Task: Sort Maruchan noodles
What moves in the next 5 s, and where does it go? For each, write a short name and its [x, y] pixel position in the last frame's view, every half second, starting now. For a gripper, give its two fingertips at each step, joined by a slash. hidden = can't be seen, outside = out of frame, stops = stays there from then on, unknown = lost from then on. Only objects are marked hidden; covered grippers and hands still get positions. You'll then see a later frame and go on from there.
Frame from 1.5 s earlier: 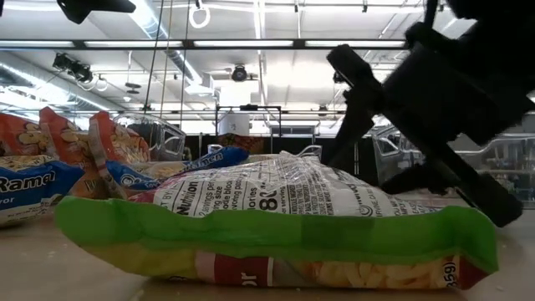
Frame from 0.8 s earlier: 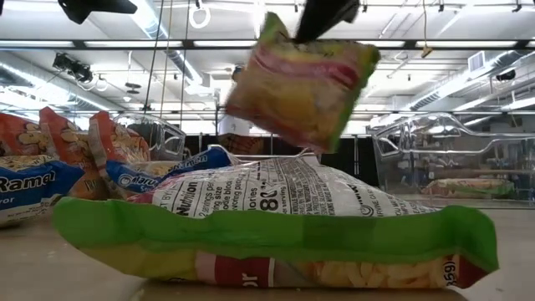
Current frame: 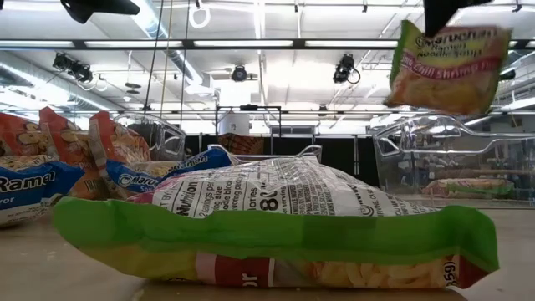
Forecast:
green lime chili shrimp ramen packet: [448, 69] [432, 114] [417, 159] [419, 169] [422, 165] [454, 143] [514, 147] [532, 162] stops
robot's left gripper: [139, 8]/outside outside outside outside [163, 10]/outside [166, 11]/outside [177, 16]/outside outside outside outside outside
robot's right gripper: [434, 38]/[434, 38] [412, 101]/[412, 101] [397, 125]/[398, 125] [414, 115]/[420, 119] [409, 150]/[420, 147] [451, 114]/[451, 114] outside outside [517, 105]/[527, 105] [414, 134]/[423, 133] [424, 177]/[434, 173]

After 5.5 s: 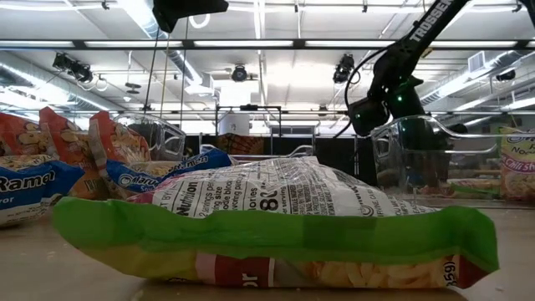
green lime chili shrimp ramen packet: [468, 188] [464, 182] [433, 133] [434, 105] [465, 133] [504, 163] [503, 167] [502, 170] stops
robot's left gripper: [228, 5]/outside outside outside outside outside outside outside outside outside outside [150, 88]/[38, 112]
robot's right gripper: [434, 186]/[443, 181] [452, 173]/[453, 172] [424, 113]/[424, 113] [446, 71]/[446, 71] [484, 122]/[484, 122] [529, 120]/[529, 120] [531, 134]/[530, 134] [528, 121]/[514, 124] [493, 40]/[473, 43] outside outside

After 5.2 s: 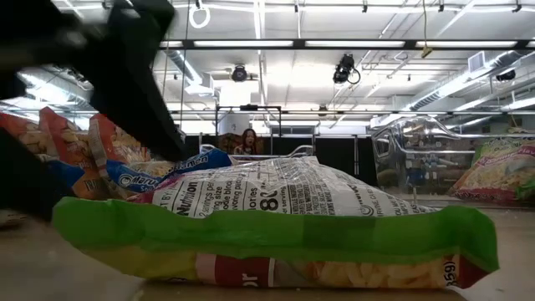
green lime chili shrimp ramen packet: [276, 224] [350, 224] [481, 219] [477, 219] [439, 216] [420, 131] [332, 94] [312, 108] [313, 129] [336, 119] [388, 81]
robot's left gripper: [189, 164]/[104, 225] [288, 181]/[238, 252] [349, 158]/[349, 160] [350, 154]/[326, 195] [368, 172]/[325, 234] [359, 150]/[358, 153] [290, 34]/[290, 33] [280, 106]/[281, 103] [309, 99]/[310, 97] [308, 84]/[311, 65] outside
robot's right gripper: outside outside outside outside [484, 191]/[464, 190] [463, 86]/[452, 90] outside [358, 9]/[329, 19] [339, 112]/[310, 104] [333, 125]/[319, 122] [378, 62]/[385, 69]

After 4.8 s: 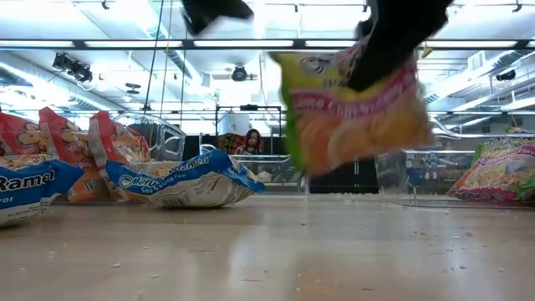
green lime chili shrimp ramen packet: [532, 164] [532, 164] [532, 164] [532, 164] [532, 164] [532, 164] [524, 164] [517, 164] stops
green lime chili shrimp ramen packet: [502, 171] [502, 171] [502, 171] [502, 171] [502, 171] [502, 171] [494, 171] [487, 171] stops
green lime chili shrimp ramen packet: [353, 109] [411, 86] [425, 132] [421, 161] [413, 161] [413, 161] [405, 161] [398, 161] stops
clear plastic bin: [468, 162] [468, 162] [468, 162] [468, 162] [468, 162] [468, 162] [461, 162] [455, 162] stops
robot's left gripper: [248, 12]/outside outside outside outside outside outside outside outside outside outside outside
robot's right gripper: [356, 90]/[351, 95] [408, 59]/[421, 63] [414, 123]/[431, 125] [405, 139]/[434, 142] [389, 121]/[415, 124] [393, 124]/[419, 126] [385, 127]/[410, 131] [387, 124]/[411, 127] [386, 122]/[406, 125] [383, 112]/[402, 116] [389, 20]/[394, 42]

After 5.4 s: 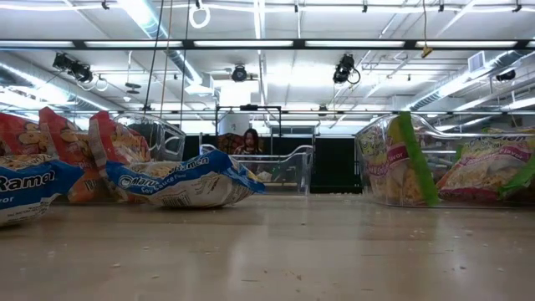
green lime chili shrimp ramen packet: hidden hidden hidden hidden hidden hidden [466, 217] [384, 201] [351, 195] [347, 192] [340, 188]
robot's right gripper: outside outside outside outside outside [483, 181]/[474, 184] outside [415, 127]/[404, 123] [278, 138]/[284, 126] [317, 204]/[318, 169] [321, 207]/[323, 198]

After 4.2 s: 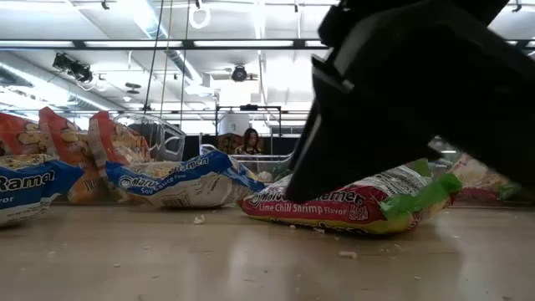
green lime chili shrimp ramen packet: [398, 161] [398, 161] [400, 162] [410, 164] [420, 166] [421, 173] [423, 181] [425, 187] [425, 187] [425, 187] [441, 173]
green lime chili shrimp ramen packet: [351, 195] [344, 191] [348, 179] [393, 140] [438, 100] [429, 115] [420, 130] [412, 142] [412, 142] [411, 145] [413, 155]
robot's right gripper: [302, 187]/[303, 164] [320, 221]/[320, 186] [311, 136]/[313, 135] outside [425, 76]/[426, 76] [408, 74]/[409, 75] [397, 111]/[402, 113] [445, 105]/[454, 108] [467, 154]/[468, 156] [461, 177]/[462, 179] [459, 154]/[459, 154]

